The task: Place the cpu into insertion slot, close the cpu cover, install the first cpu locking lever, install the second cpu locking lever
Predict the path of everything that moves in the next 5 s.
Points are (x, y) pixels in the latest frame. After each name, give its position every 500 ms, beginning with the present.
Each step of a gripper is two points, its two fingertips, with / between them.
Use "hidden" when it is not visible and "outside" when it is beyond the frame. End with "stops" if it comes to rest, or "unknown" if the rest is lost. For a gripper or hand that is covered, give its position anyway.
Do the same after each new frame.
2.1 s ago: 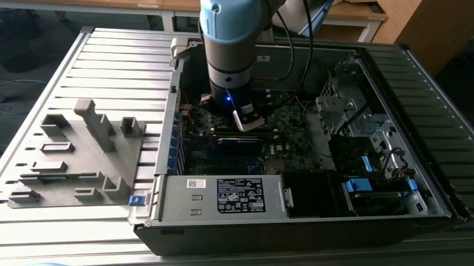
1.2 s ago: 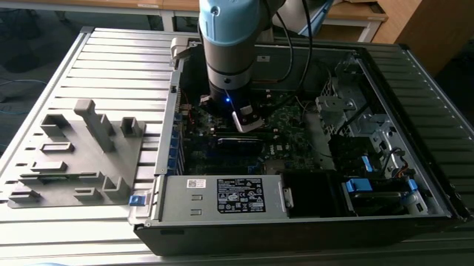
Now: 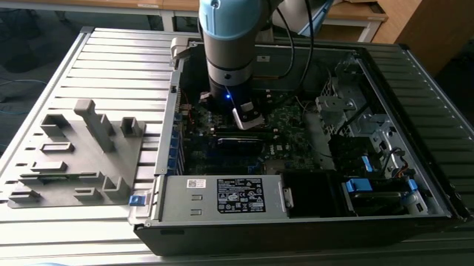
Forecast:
gripper: (234, 118)/(233, 118) (234, 117)/(234, 117) (234, 115)/(234, 115) (234, 116)/(234, 116) (235, 117)/(234, 117) (235, 117)/(234, 117) (236, 116)/(235, 116) (236, 113)/(236, 113) (237, 111)/(237, 111) (240, 109)/(240, 109) (246, 109)/(246, 109)

